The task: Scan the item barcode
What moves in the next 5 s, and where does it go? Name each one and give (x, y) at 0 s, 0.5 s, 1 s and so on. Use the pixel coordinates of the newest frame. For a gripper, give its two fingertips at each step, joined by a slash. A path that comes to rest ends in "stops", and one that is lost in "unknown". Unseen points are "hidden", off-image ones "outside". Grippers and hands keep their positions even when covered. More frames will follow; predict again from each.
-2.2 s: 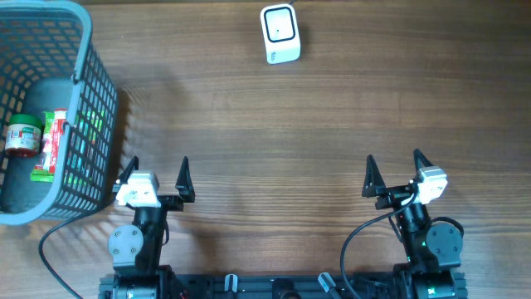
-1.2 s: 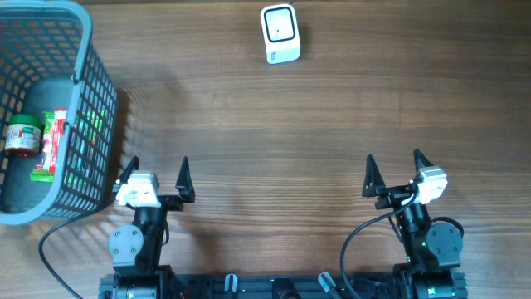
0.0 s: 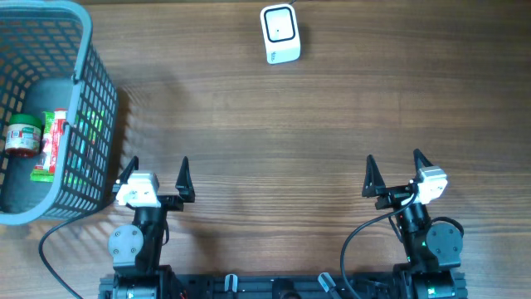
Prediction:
robot's left gripper: (138, 158)/(182, 158) (138, 158)/(182, 158) (138, 158)/(182, 158) (138, 158)/(182, 158) (138, 158)/(182, 158) (138, 158)/(182, 158) (123, 158)/(169, 155) (92, 141)/(148, 130) (63, 76)/(122, 60) outside/(9, 89) outside/(35, 101)

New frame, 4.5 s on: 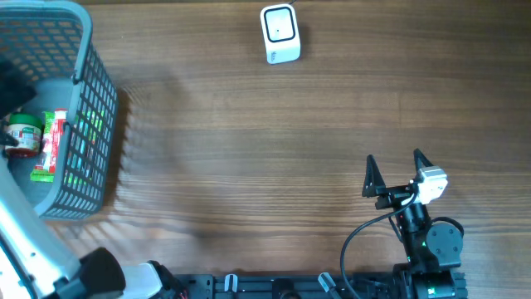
robot's left gripper: outside/(9, 89) outside/(35, 101) (16, 126)/(62, 114) (39, 126)/(79, 120) (56, 141)/(94, 137) (57, 141)/(94, 137) (54, 141)/(93, 138) (61, 150)/(100, 147) stops

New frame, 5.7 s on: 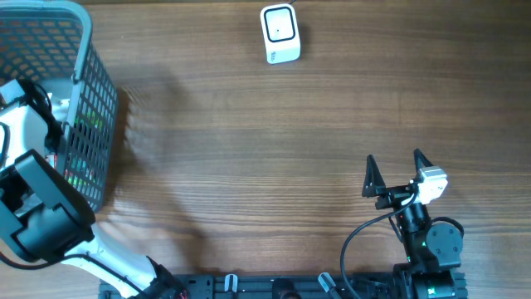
green plastic packet: (63, 147) (65, 146) (66, 145) (50, 121) (11, 91) (3, 77) (92, 91) (175, 109) (210, 138) (222, 144) (232, 150)
red stick sachet: (56, 140) hidden hidden hidden hidden hidden hidden (161, 128) (201, 137) (237, 148) (272, 159)
robot's left gripper: (60, 153)/(100, 150) (68, 151)/(88, 149) (72, 147)/(79, 147) (40, 122)/(49, 121) outside outside (65, 60)/(78, 59) (165, 111)/(175, 111) (198, 129)/(206, 129) (228, 145)/(244, 146) (223, 146)/(261, 147)

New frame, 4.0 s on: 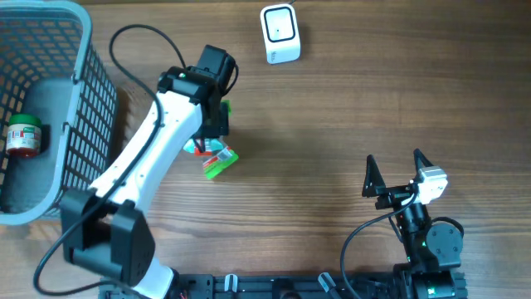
green plastic packet: (212, 140) (223, 145) (233, 150) (241, 154) stops
red stick sachet: (204, 138) (239, 149) (275, 160) (300, 168) stops
small jar with green lid: (23, 135) (23, 135) (23, 135) (23, 135) hidden hidden (23, 135) (26, 135) (30, 135) (33, 134) (36, 133)
robot's left gripper: (200, 130)/(208, 130) (229, 145)/(246, 146) (223, 146)/(261, 147) (215, 113)/(255, 111) (28, 49)/(86, 30) outside outside/(26, 107) (3, 143)/(39, 129) (18, 141)/(47, 128) (22, 141)/(49, 129) (28, 141)/(52, 129)

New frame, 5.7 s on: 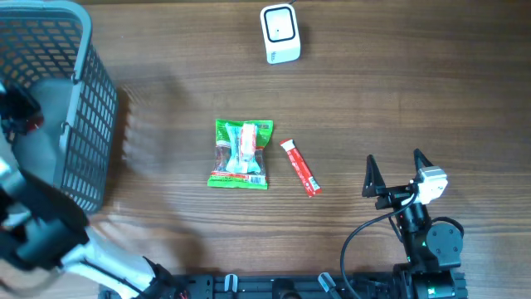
red stick sachet: (300, 168) (300, 168) (300, 168) (300, 168) (300, 168) (299, 168) (289, 165) (283, 164) stops
small jar with green lid: (27, 115) hidden (196, 86) (298, 123) (320, 150) (318, 160) (312, 161) (308, 162) stops
robot's left gripper: (13, 118)/(34, 105) (40, 54)/(71, 45) (190, 92)/(217, 90) (295, 122)/(318, 125) (315, 157)/(335, 161) (307, 160)/(329, 164) (290, 159)/(325, 163) (293, 145)/(328, 147) (296, 148)/(332, 150) (191, 79)/(234, 67) (125, 87)/(166, 66)

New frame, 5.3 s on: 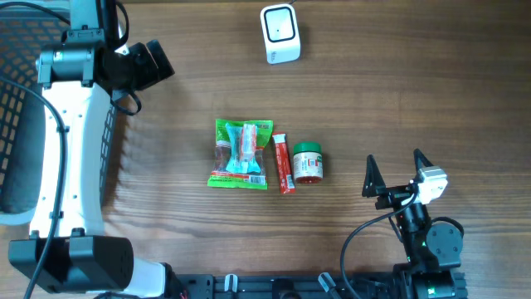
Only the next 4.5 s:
robot's right gripper: (370, 156)/(413, 150) (370, 156)/(413, 150) (370, 156)/(413, 150) (372, 154)/(410, 152) (375, 153)/(410, 152) (383, 122)/(429, 128) (352, 104)/(382, 111) (300, 138)/(332, 134) (293, 145)/(324, 142) (295, 155)/(324, 152)

